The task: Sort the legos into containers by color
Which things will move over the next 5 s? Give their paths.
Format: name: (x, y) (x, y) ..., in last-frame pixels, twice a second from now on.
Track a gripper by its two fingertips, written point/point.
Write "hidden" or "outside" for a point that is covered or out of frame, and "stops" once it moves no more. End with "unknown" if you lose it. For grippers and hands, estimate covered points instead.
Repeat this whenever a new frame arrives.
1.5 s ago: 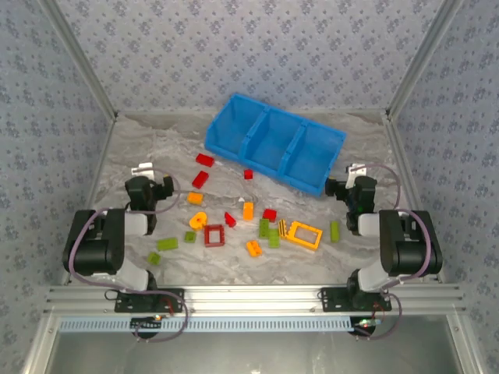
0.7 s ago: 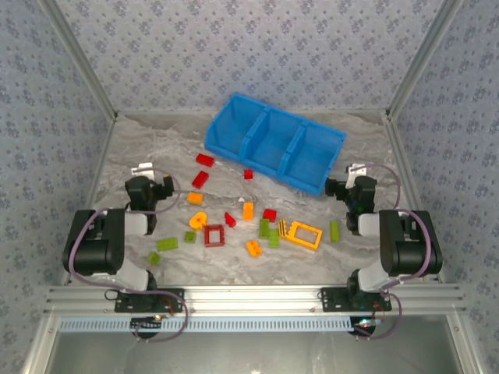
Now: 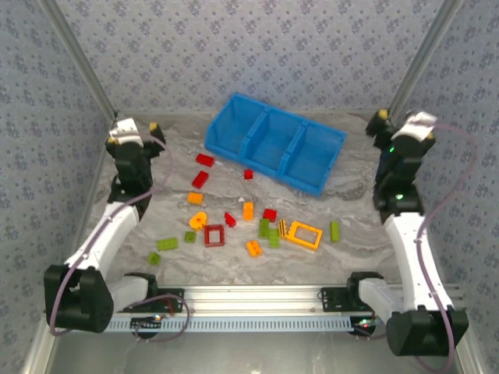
narrow long green brick: (334, 231) (334, 231) (334, 231) (334, 231) (334, 231) (326, 205) (315, 172) (312, 169) (312, 174) hidden hidden
robot's left gripper: (119, 137)/(149, 127) (162, 157)/(188, 145) (201, 202)/(221, 197) (215, 204)/(235, 200) (216, 200)/(236, 196) (218, 181)/(238, 176) (209, 166)/(228, 157) (188, 174)/(210, 162) (170, 177)/(192, 165) (184, 169)/(194, 151) (193, 172)/(199, 153)
robot's right gripper: (386, 115)/(419, 130) (336, 165)/(363, 175) (334, 236)/(351, 243) (329, 225)/(345, 234) (330, 229)/(338, 232) (322, 180)/(328, 182) (312, 163)/(317, 164) (306, 165)/(318, 168) (309, 134)/(326, 140) (277, 178)/(298, 176) (263, 182)/(283, 177)

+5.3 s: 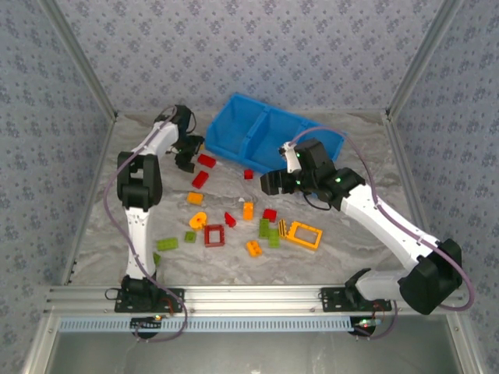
blue three-compartment bin: (275, 143) (277, 143) (277, 143) (278, 143) (278, 143) (278, 143) (278, 143) (279, 144) (269, 150) (250, 155) (246, 156)
red rectangular brick: (207, 161) (206, 164) (206, 164) (205, 163) (212, 146) (229, 128) (233, 138) (235, 147) (226, 156) (208, 168) (204, 171)
red rectangular brick: (200, 179) (201, 180) (204, 180) (206, 181) (206, 181) (206, 181) (206, 181) (206, 181) (206, 181) (201, 192) (200, 195)
small red cube brick: (248, 174) (248, 174) (248, 174) (248, 174) (248, 174) (248, 174) (248, 174) (248, 174) (243, 179) (229, 191) (226, 193)
robot's left gripper: (194, 170)/(200, 152) (197, 178)/(203, 161) (200, 175)/(204, 161) (201, 170)/(202, 163) (199, 148)/(203, 141) (223, 123)/(230, 119) (230, 132)/(237, 130) (226, 144)/(239, 140) (217, 150)/(233, 145) (195, 170)/(208, 159) (203, 151)/(218, 138)
robot's right gripper: (263, 182)/(283, 178) (263, 183)/(283, 178) (263, 184)/(283, 180) (260, 185)/(280, 180) (256, 169)/(276, 164) (267, 154)/(289, 151) (279, 164)/(301, 162) (279, 166)/(301, 165) (278, 167)/(300, 166) (279, 173)/(300, 172) (301, 180)/(320, 184)

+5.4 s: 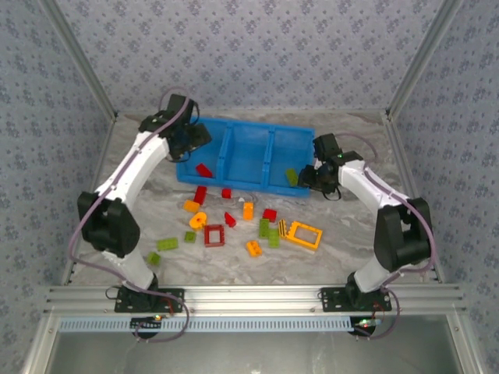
narrow long green brick: (292, 177) (290, 167) (290, 166) (290, 166) (290, 166) (290, 166) (290, 166) hidden hidden hidden (290, 167)
yellow window frame piece: (304, 235) (304, 235) (304, 235) (304, 235) (304, 234) (306, 230) (278, 187) (252, 156) (245, 160) (243, 164) (243, 164)
robot's left gripper: (183, 152)/(203, 140) (167, 176)/(187, 165) (176, 172)/(197, 162) (180, 213)/(200, 205) (184, 216)/(204, 207) (184, 215)/(204, 207) (183, 201)/(203, 193) (170, 187)/(189, 175) (168, 186)/(187, 174) (163, 195)/(182, 183) (158, 258)/(169, 236)
robot's right gripper: (303, 184)/(316, 188) (305, 163)/(308, 164) (304, 159)/(320, 162) (295, 230)/(310, 232) (292, 225)/(305, 230) (290, 226)/(296, 230) (277, 192)/(281, 193) (226, 149)/(230, 150) (231, 156)/(237, 158) (230, 144)/(243, 148) (215, 170)/(233, 160)

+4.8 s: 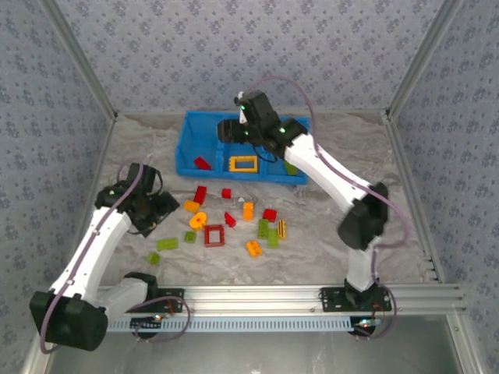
wide green brick: (167, 244) (167, 244) (167, 244) (165, 243) hidden hidden hidden hidden hidden (277, 168) (277, 168)
robot's left gripper: (154, 227)/(172, 210) (165, 255)/(169, 233) (170, 252)/(171, 235) (170, 244)/(170, 239) (236, 154)/(242, 150) (286, 151)/(292, 151) (280, 163)/(286, 163) (277, 171)/(284, 171) (276, 170)/(289, 171) (205, 138)/(222, 129) (163, 189)/(179, 178)
robot's right gripper: (222, 131)/(241, 130) (225, 204)/(240, 191) (229, 196)/(244, 183) (232, 193)/(247, 180) (284, 162)/(303, 161) (315, 171)/(336, 175) (318, 175)/(339, 181) (310, 192)/(330, 197) (294, 208)/(314, 208) (272, 226)/(289, 225) (277, 228)/(290, 229)

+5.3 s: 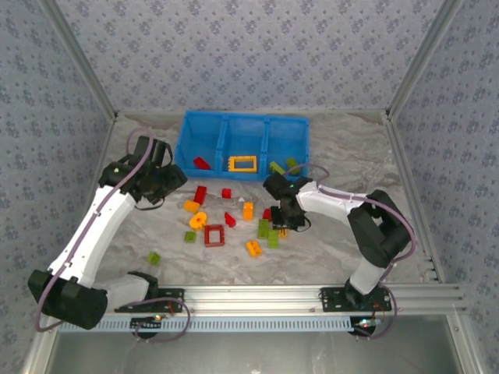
yellow black-striped brick: (283, 228) (256, 176) (242, 150) (239, 148) (234, 148) (232, 148) (232, 148) (232, 148) hidden (232, 148) (232, 148)
robot's left gripper: (163, 193)/(179, 181) (151, 220)/(166, 206) (142, 236)/(158, 219) (140, 258)/(157, 239) (148, 272)/(160, 252) (153, 262)/(157, 252) (152, 240)/(156, 232) (225, 162)/(233, 159) (275, 141)/(283, 140) (277, 154)/(285, 155) (274, 163)/(286, 164)
robot's right gripper: (279, 228)/(286, 228) (253, 174)/(259, 173) (239, 147)/(245, 147) (235, 146)/(242, 146) (228, 139)/(240, 139) (223, 117)/(238, 117) (254, 172)/(268, 171) (291, 209)/(306, 210) (299, 210)/(314, 211) (303, 211)/(318, 213) (304, 213)/(320, 214)

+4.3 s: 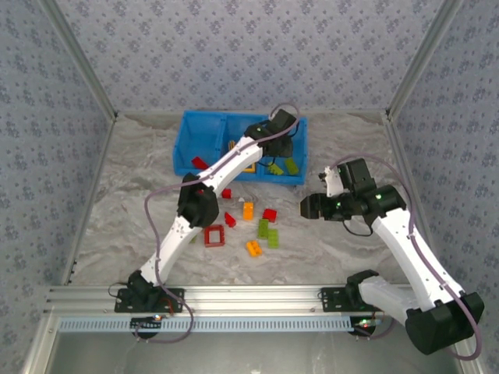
red square brick: (269, 214) (269, 214) (269, 214) (269, 214) (269, 216) hidden hidden hidden hidden (193, 160) (193, 160)
robot's left gripper: (278, 150)/(285, 150) (276, 162)/(285, 164) (273, 154)/(289, 155) (183, 141)/(202, 132) (157, 215)/(175, 201) (160, 236)/(177, 220) (156, 244)/(172, 226) (156, 245)/(172, 227) (157, 247)/(173, 230) (162, 244)/(175, 226) (172, 249)/(176, 229)
robot's right gripper: (301, 211)/(317, 213) (304, 210)/(320, 212) (290, 220)/(310, 217) (266, 214)/(289, 217) (262, 211)/(280, 216) (262, 207)/(271, 209) (191, 160)/(202, 158) (184, 155)/(195, 152) (181, 160)/(194, 156) (187, 132)/(204, 127) (236, 190)/(253, 182)

